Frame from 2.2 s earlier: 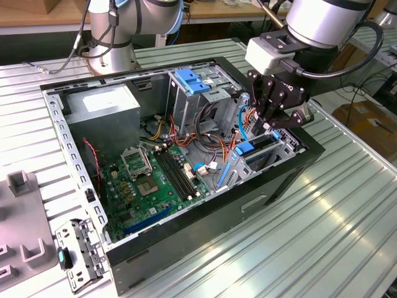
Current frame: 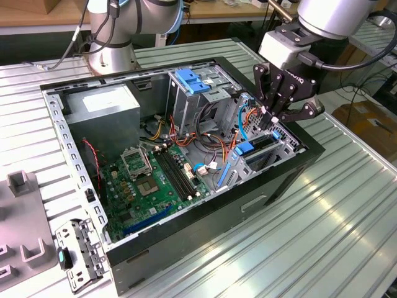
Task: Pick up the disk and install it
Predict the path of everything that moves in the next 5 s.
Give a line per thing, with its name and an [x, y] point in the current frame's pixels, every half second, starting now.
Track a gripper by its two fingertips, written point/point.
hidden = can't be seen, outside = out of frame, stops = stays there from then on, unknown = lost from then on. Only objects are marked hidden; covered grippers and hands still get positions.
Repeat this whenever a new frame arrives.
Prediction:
red and orange power cable: [251, 118] [251, 118] [251, 118] [251, 118] [251, 117] [253, 114] [255, 113] stops
gripper: [266, 125]/[267, 125] [267, 124]/[267, 125] [267, 124]/[267, 125] [267, 124]/[267, 125] [267, 124]/[267, 124] [273, 122]/[273, 122] [276, 118]/[277, 119] [277, 118]/[277, 118] [278, 114]/[279, 115] stops

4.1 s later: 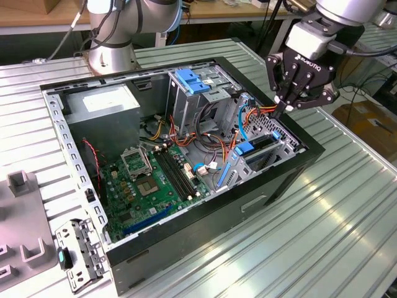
gripper: [279, 114]/[279, 114] [279, 112]/[279, 113] [279, 112]/[279, 113] [279, 112]/[279, 112] [279, 112]/[279, 112] [284, 110]/[284, 111] [288, 108]/[288, 108] [291, 105]/[292, 105] stops

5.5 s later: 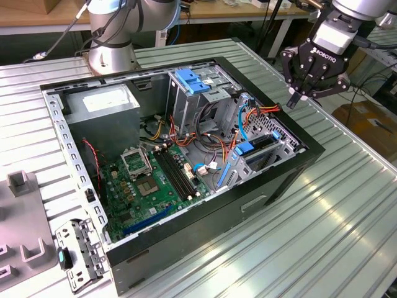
gripper: [292, 103]/[292, 103] [292, 104]/[292, 104] [287, 102]/[287, 102] [284, 103]/[284, 103] [284, 103]/[284, 103] [282, 102]/[282, 102] [281, 102]/[282, 102] [278, 102]/[284, 104] stops

